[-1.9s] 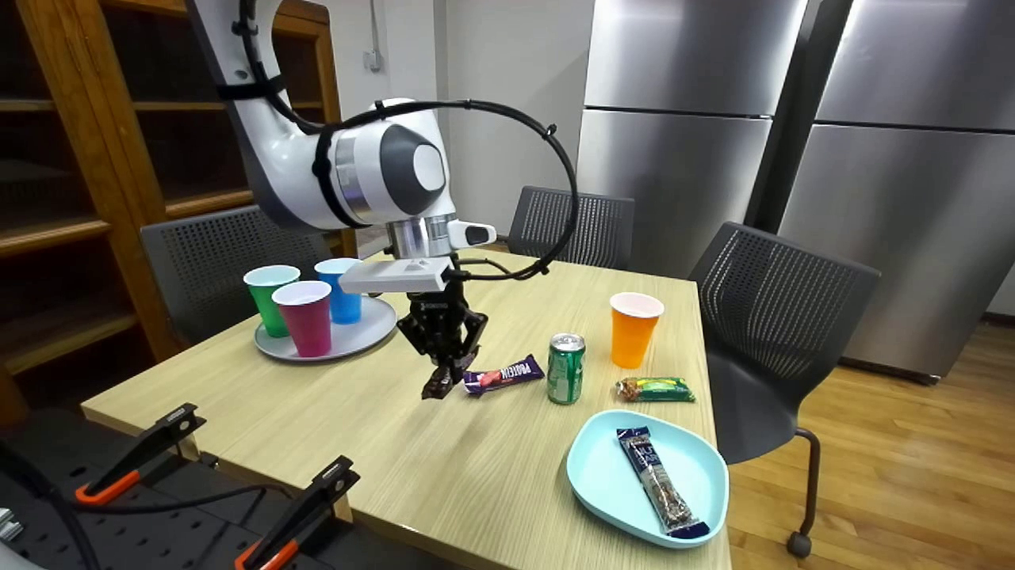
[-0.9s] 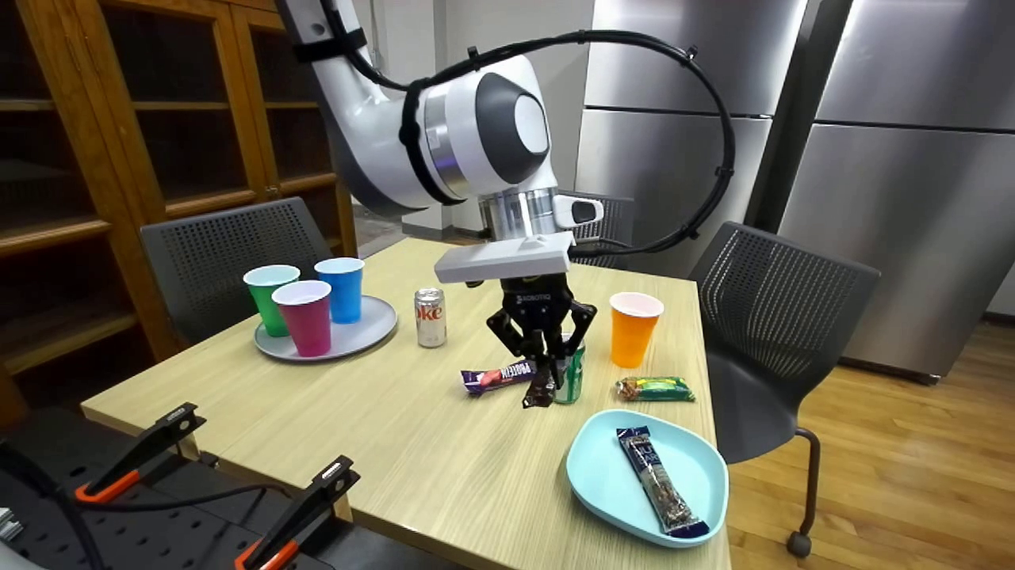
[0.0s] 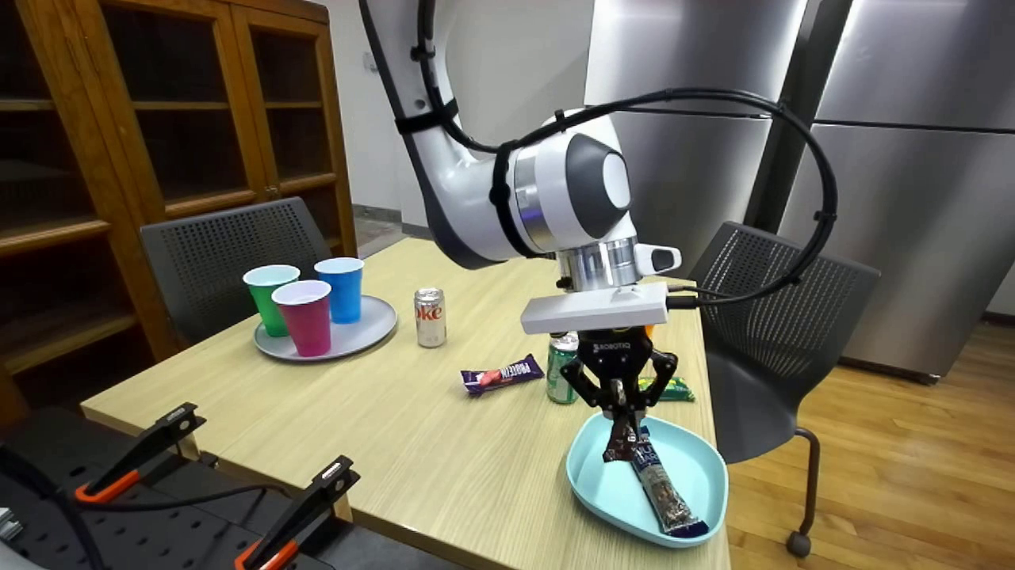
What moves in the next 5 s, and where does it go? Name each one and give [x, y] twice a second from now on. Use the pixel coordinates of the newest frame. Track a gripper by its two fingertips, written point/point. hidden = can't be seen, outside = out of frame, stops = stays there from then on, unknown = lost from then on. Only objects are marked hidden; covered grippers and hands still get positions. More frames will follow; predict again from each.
dark brown snack bar: [620, 432] [612, 438] [614, 453] stops
gripper: [636, 439]/[624, 439] [623, 446]/[613, 446] [637, 437]/[601, 439] [651, 409]/[585, 413] [645, 401]/[579, 404] [644, 402]/[579, 405] [643, 402]/[577, 404] [658, 395]/[593, 390] [677, 383]/[613, 368] [680, 381]/[621, 361] [682, 390]/[627, 369]

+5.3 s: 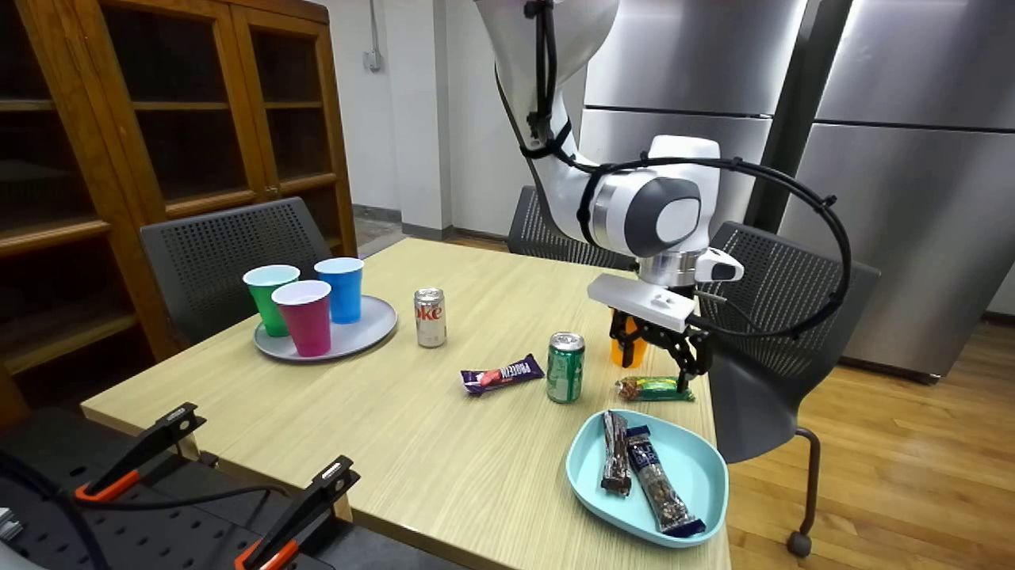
green granola bar: [655, 389] [655, 389] [655, 389] [655, 389] [655, 389] [655, 389] [657, 391] [662, 392] [669, 387] [681, 381] [685, 391]
gripper: [682, 393]/[629, 371] [680, 398]/[631, 374] [679, 405]/[633, 379] [676, 409]/[633, 381] [676, 410]/[635, 382] [677, 412]/[636, 384] [672, 412]/[640, 389] [665, 409]/[648, 397] [674, 404]/[656, 392] [693, 395]/[672, 384] [700, 408]/[675, 399]

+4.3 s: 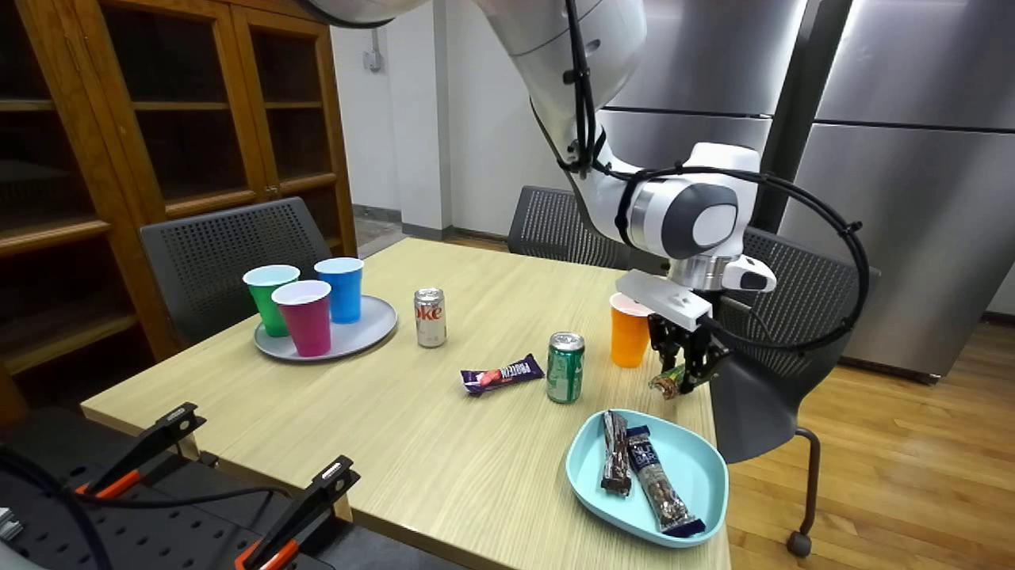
green granola bar: [679, 378] [685, 386] [684, 404] [687, 422] [691, 433] [687, 442] [684, 466] stops
gripper: [687, 396]/[668, 384] [698, 402]/[675, 391] [700, 421]/[674, 413] [703, 437]/[673, 431] [705, 449]/[674, 447] [704, 448]/[673, 449] [720, 442]/[658, 444] [724, 420]/[649, 421] [683, 396]/[609, 393] [607, 384]/[537, 372] [539, 374]/[478, 353]

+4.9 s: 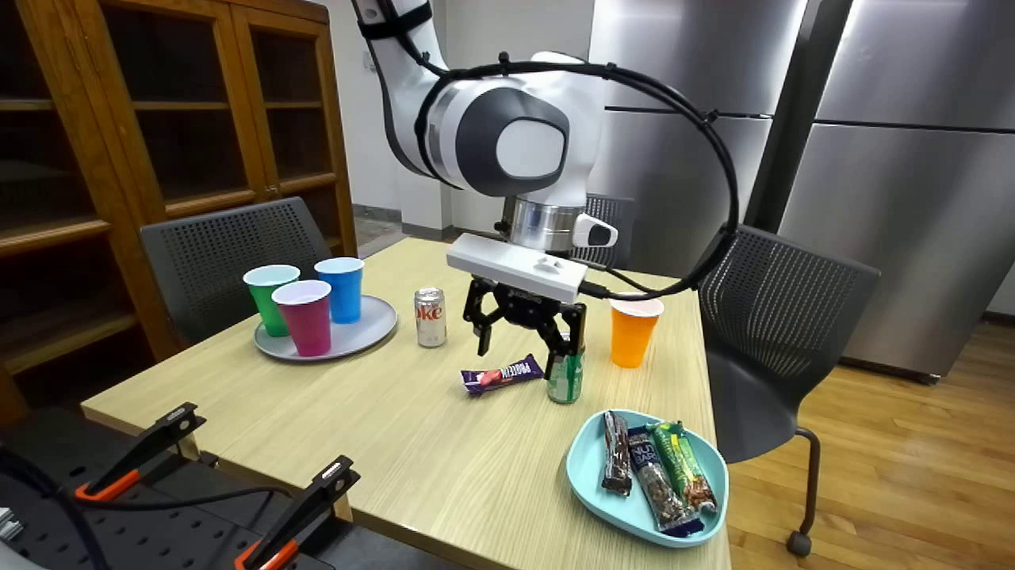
purple protein bar: [503, 375] [503, 375] [503, 375] [503, 375] [503, 375] [504, 375] [507, 375] [511, 374] [522, 375] [525, 373] [530, 365]
gripper: [546, 376]/[484, 357] [506, 358]/[455, 335] [500, 359]/[462, 335] [509, 374]/[477, 349] [518, 385]/[487, 360] [515, 385]/[497, 370] [511, 381]/[505, 376] [518, 378]/[511, 374] [533, 375]/[523, 374] [532, 370]/[522, 370] [539, 359]/[528, 360]

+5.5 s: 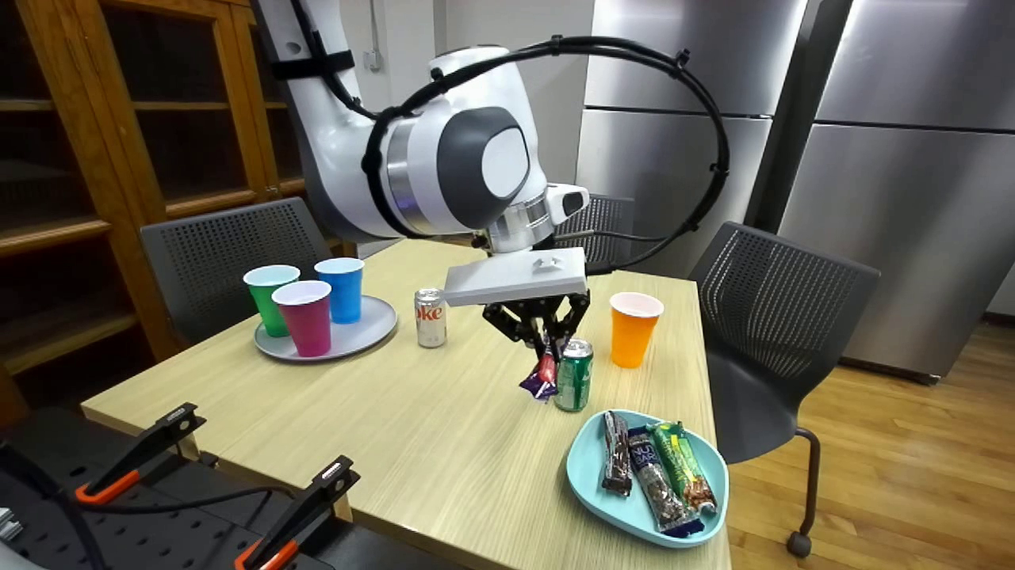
purple protein bar: [546, 367] [586, 373] [611, 379] [611, 404] [610, 428] [607, 442] [600, 449] stops
gripper: [556, 359]/[544, 360] [594, 364]/[582, 365] [624, 366]/[611, 367] [623, 394]/[610, 395] [622, 421]/[609, 421] [623, 431]/[604, 431] [652, 419]/[594, 421] [683, 396]/[612, 396] [672, 356]/[608, 345] [667, 313]/[613, 293] [674, 300]/[628, 276]

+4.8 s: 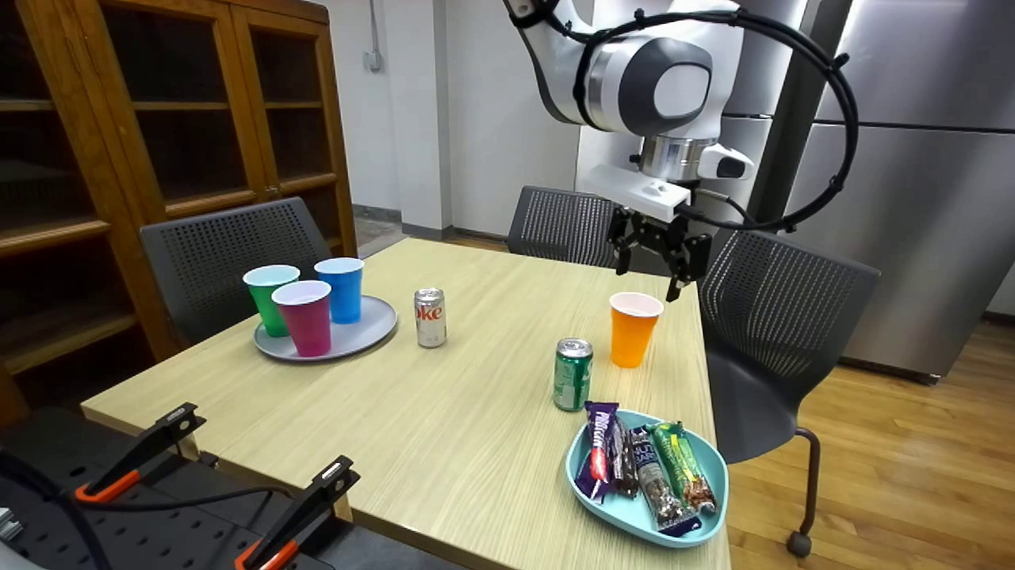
gripper: [673, 301]/[624, 279] [672, 304]/[630, 279] [675, 318]/[637, 293] [673, 327]/[637, 302] [672, 332]/[637, 307] [673, 337]/[638, 311] [673, 337]/[638, 311] [674, 339]/[639, 314] [674, 349]/[638, 323] [669, 348]/[644, 330] [654, 343]/[651, 341]

